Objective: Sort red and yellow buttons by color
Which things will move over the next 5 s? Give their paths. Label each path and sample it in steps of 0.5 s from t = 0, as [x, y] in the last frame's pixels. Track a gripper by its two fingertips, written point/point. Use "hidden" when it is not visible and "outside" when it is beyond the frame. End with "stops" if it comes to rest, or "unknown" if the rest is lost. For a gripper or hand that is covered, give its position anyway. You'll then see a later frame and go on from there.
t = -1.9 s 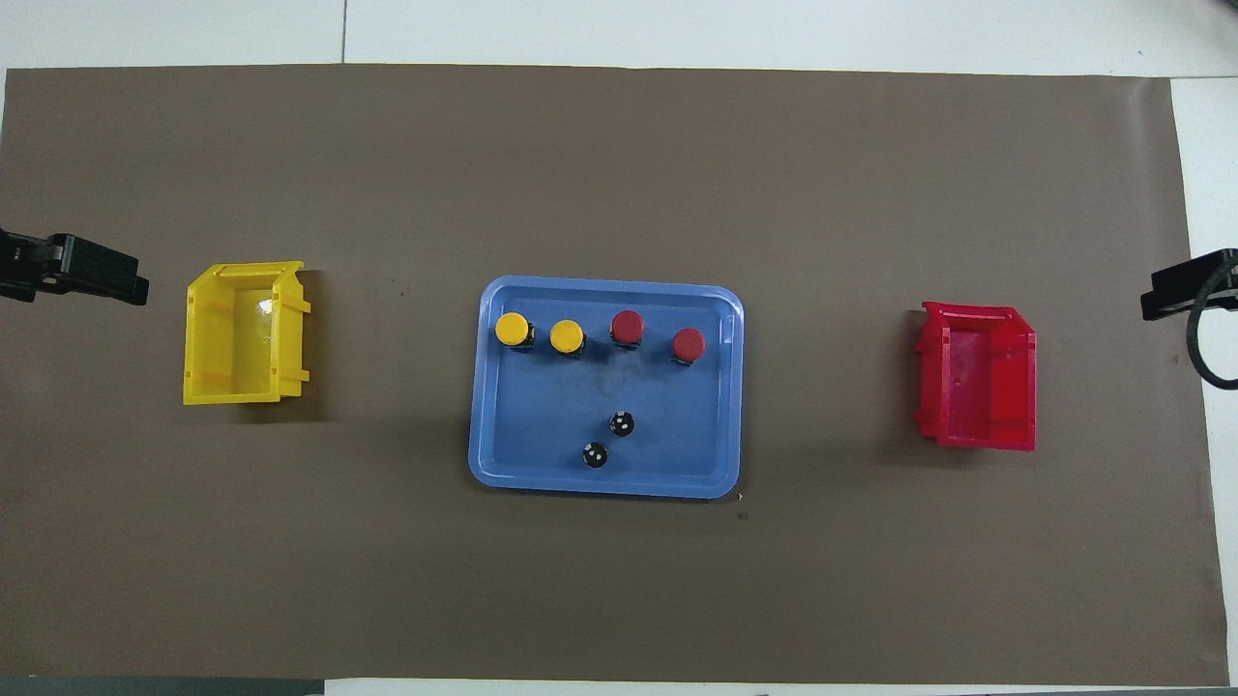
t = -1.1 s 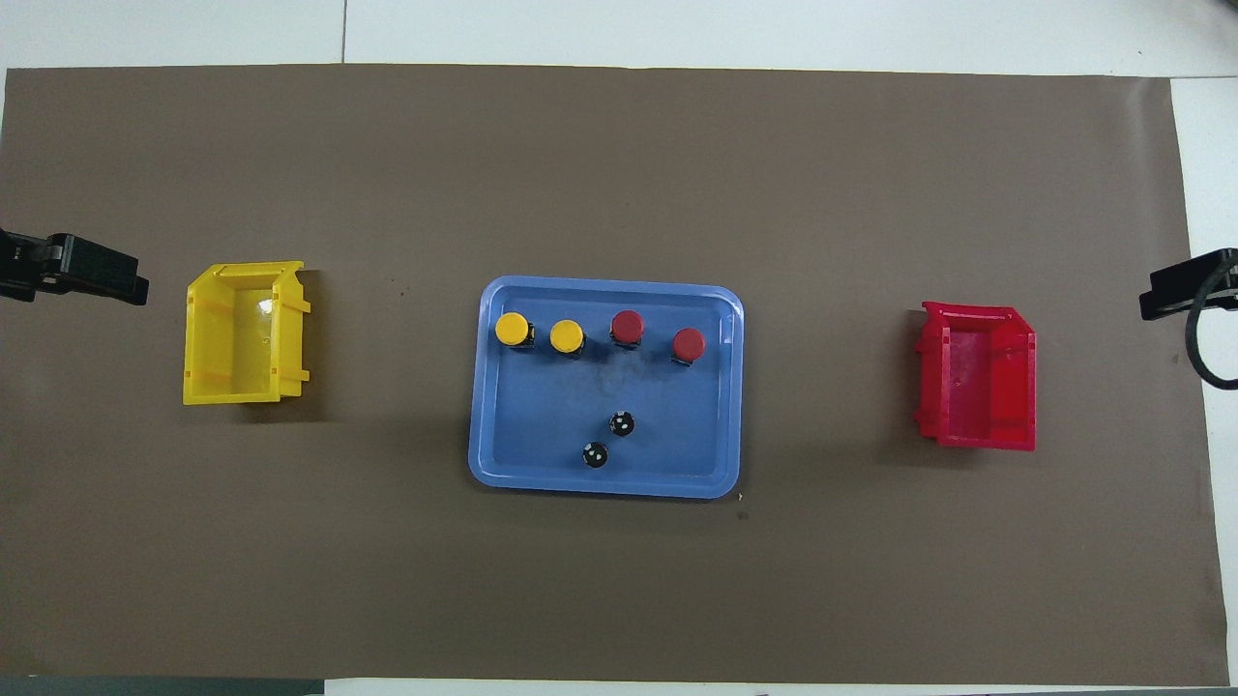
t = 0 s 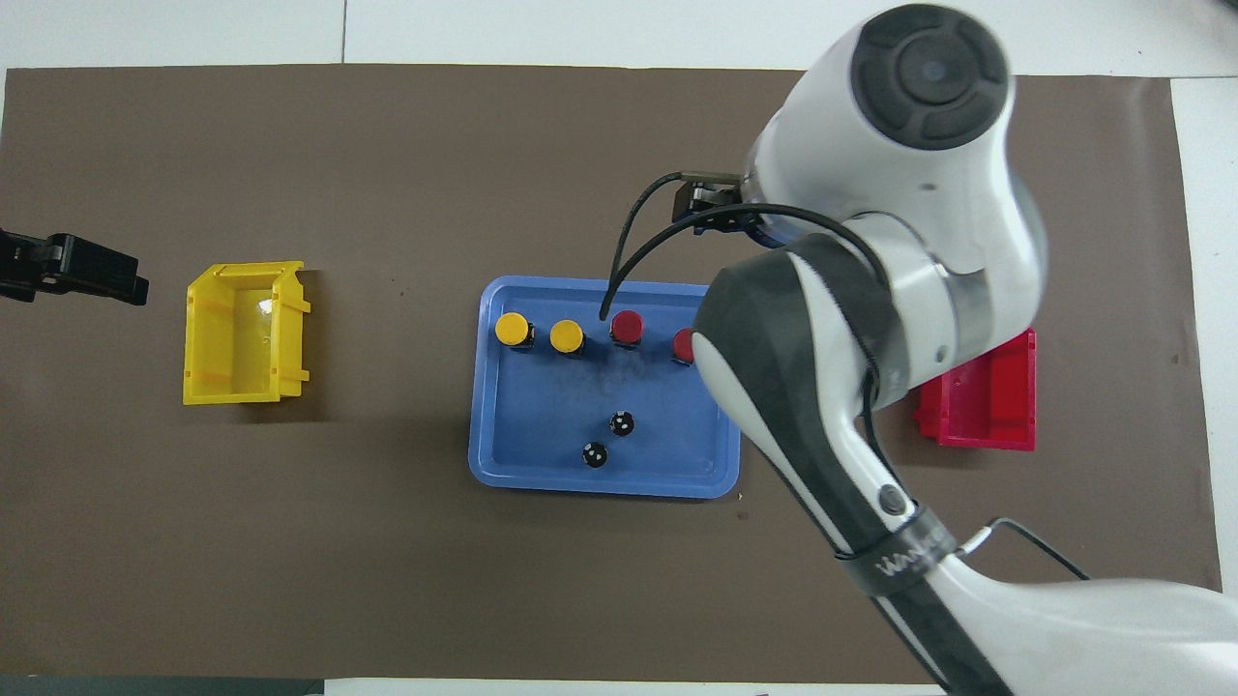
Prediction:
red push button: [687, 346] [687, 346] [687, 346] hidden hidden hidden [821, 306] [988, 343] [985, 380] [979, 393] [973, 400]
yellow push button: [513, 331] [513, 331] [513, 331] [513, 331] [513, 331] [513, 331] [513, 331] [513, 331] [513, 331] [499, 325] [414, 302]
robot's left gripper: [134, 290]/[28, 288] [134, 290]/[28, 288] [134, 290]/[28, 288] [134, 290]/[28, 288] [133, 295]/[27, 293] [211, 276]/[115, 279] [449, 261]/[373, 272] [517, 288]/[463, 297] [532, 311]/[478, 318] [518, 319]/[488, 323] [434, 285]/[399, 291]
robot's right gripper: [784, 243]/[698, 231] [742, 299]/[668, 290] [746, 325]/[679, 318] [728, 337]/[670, 333] [720, 345]/[673, 342] [711, 339]/[681, 337] [870, 286]/[834, 286] [1029, 342]/[994, 345] [1027, 372]/[994, 376] [1006, 384]/[975, 388] [997, 394]/[967, 398]

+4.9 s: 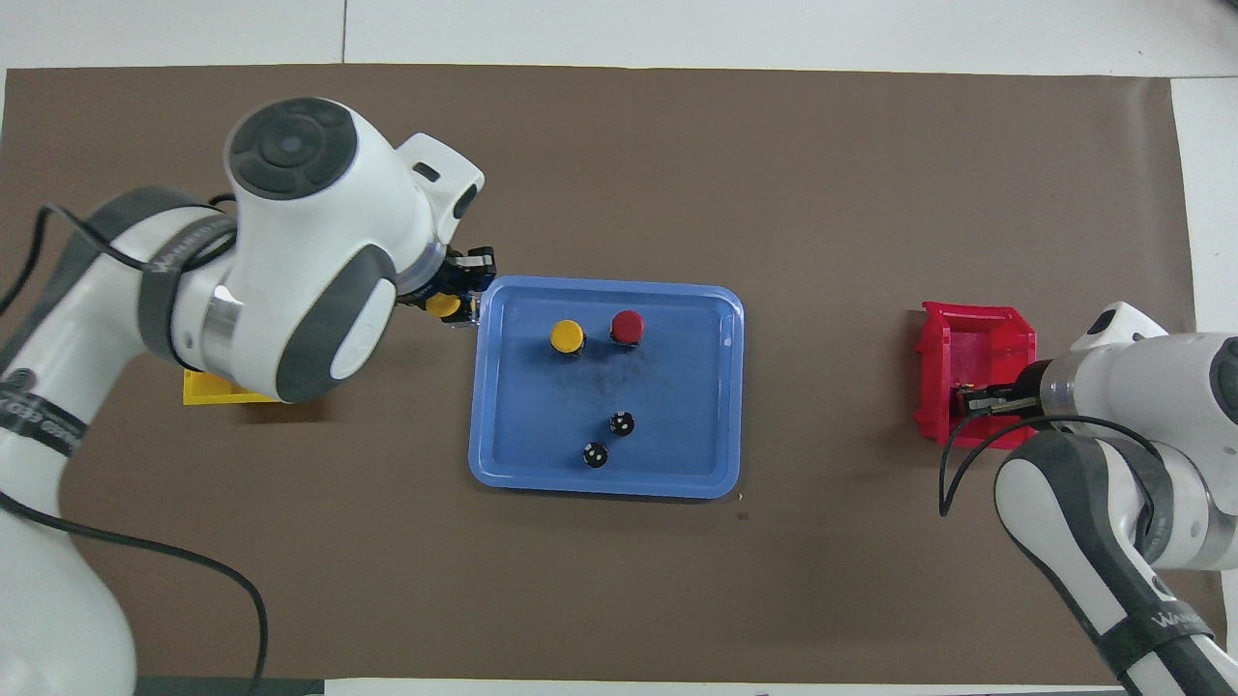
red push button: [627, 329] [627, 329] [627, 329] [627, 329] [627, 329] hidden hidden hidden hidden hidden [996, 302]
yellow push button: [451, 305] [208, 284] [192, 336] [214, 348] [226, 353] [236, 358] [236, 358] [236, 358] [236, 358] hidden hidden
robot's left gripper: [469, 294]/[435, 300] [210, 266]/[174, 275] [191, 321]/[157, 329] [215, 333]/[182, 340] [243, 345]/[208, 351] [233, 337]/[184, 345] [167, 297]/[75, 303] [234, 281]/[146, 282] [229, 281]/[140, 281] [256, 277]/[161, 274] [528, 322]/[446, 330]
robot's right gripper: [997, 394]/[967, 398] [1005, 396]/[957, 402] [1035, 378]/[983, 385] [871, 276]/[807, 276] [711, 275]/[654, 268] [650, 309]/[600, 303] [665, 323]/[615, 319] [649, 335]/[614, 332] [661, 314]/[631, 310] [891, 265]/[855, 262] [1048, 307]/[1016, 305]

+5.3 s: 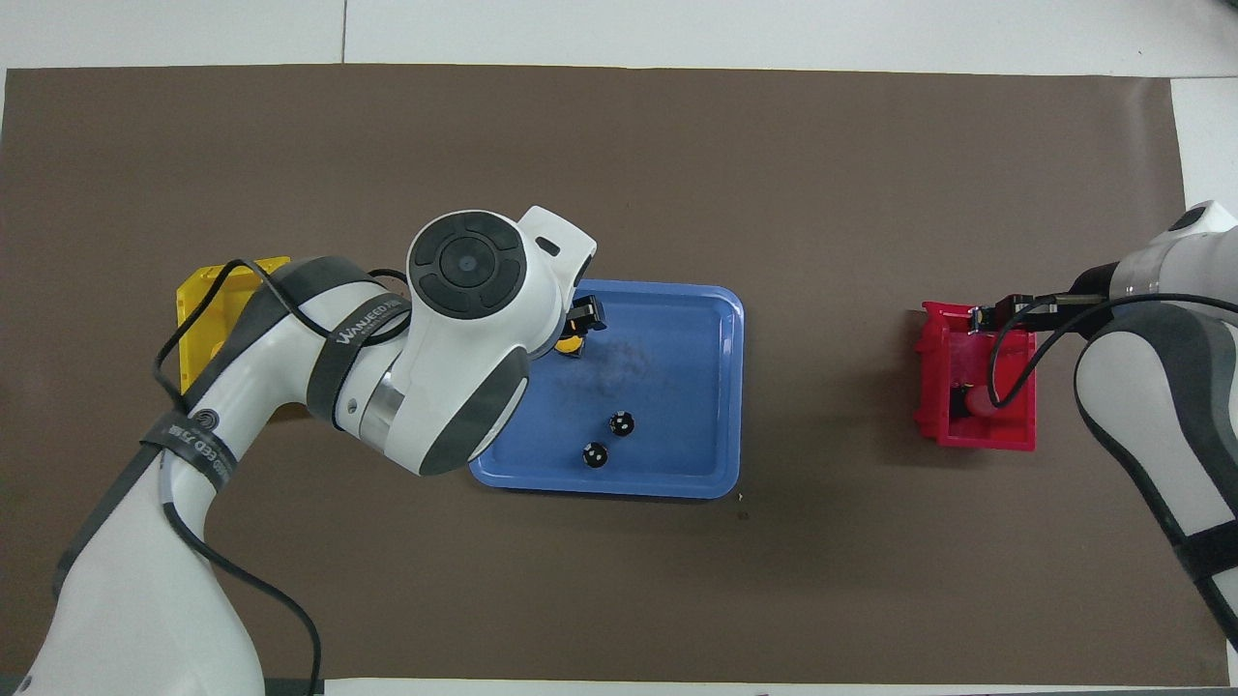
red push button: [990, 319] [981, 339] [979, 350] [976, 361] [974, 372] stops
yellow push button: [567, 336] hidden [569, 338] [537, 319] [497, 296] [271, 246] [185, 250] [202, 274] [225, 292] stops
robot's left gripper: [572, 325]/[497, 342] [594, 317]/[529, 333] [584, 315]/[530, 329] [578, 325]/[545, 334] [525, 283]/[493, 296] [248, 217]/[212, 231] [174, 232]/[142, 251] [205, 272]/[175, 290] [227, 280]/[197, 296] [234, 276]/[203, 292] [234, 271]/[199, 289]
robot's right gripper: [1027, 321]/[997, 320] [1011, 344]/[982, 343] [1013, 349]/[983, 350] [1021, 348]/[977, 349] [1060, 324]/[1009, 327] [1166, 308]/[1077, 312] outside/[1177, 315] outside/[1158, 314] outside/[1158, 314] outside/[1136, 314] [1227, 307]/[1124, 314]

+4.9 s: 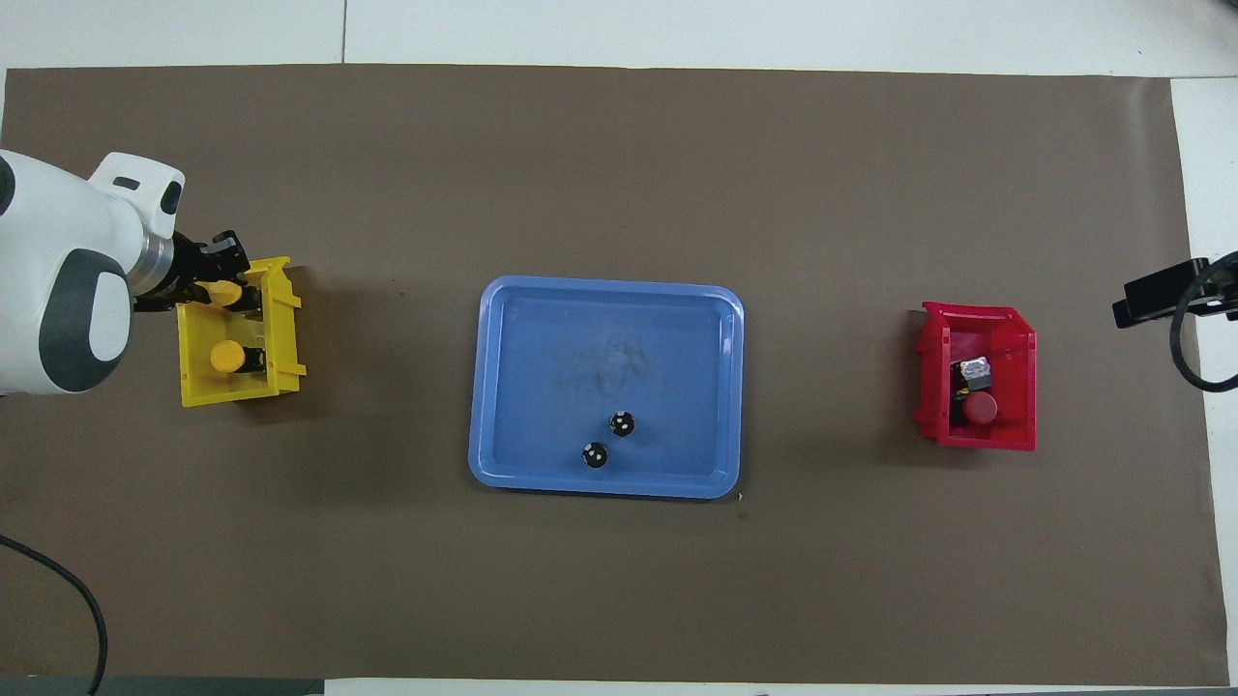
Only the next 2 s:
robot's left gripper: [235, 274]/[201, 292] [217, 259]/[166, 282] [203, 237]/[111, 256] [138, 241]/[32, 243] [122, 257]/[15, 246]

